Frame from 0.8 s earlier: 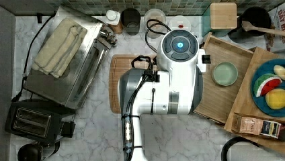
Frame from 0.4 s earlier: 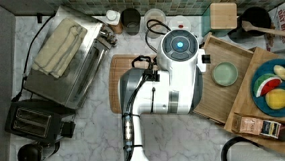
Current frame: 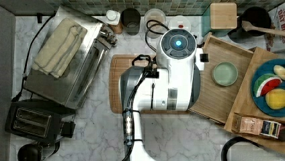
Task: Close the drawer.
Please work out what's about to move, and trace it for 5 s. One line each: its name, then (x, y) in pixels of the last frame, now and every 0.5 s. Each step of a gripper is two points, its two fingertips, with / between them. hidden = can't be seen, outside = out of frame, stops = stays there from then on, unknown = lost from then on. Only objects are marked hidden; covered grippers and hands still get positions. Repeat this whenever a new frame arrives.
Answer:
wooden drawer with black handle: (218, 80) (218, 80) (218, 80) (218, 80) (218, 80) (218, 80) (218, 80) (221, 81) (226, 83) (236, 87) (248, 92)
small green bowl: (225, 74) (225, 74) (225, 74) (225, 74) (225, 74) (225, 74) (225, 74) (227, 75) (232, 77) hidden hidden
gripper: (170, 73)/(167, 70) (170, 66)/(167, 63) (168, 65)/(165, 63) (169, 61)/(166, 59) (172, 62)/(169, 60) (174, 62)/(171, 61) (172, 62)/(169, 61) (179, 64)/(176, 63) (190, 71)/(186, 69) (211, 67)/(207, 66) (231, 82)/(227, 81)

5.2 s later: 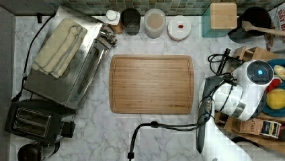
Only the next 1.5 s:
gripper: (234, 85)/(230, 84) (235, 89)/(231, 88) (236, 92)/(232, 91) (238, 94)/(234, 92)

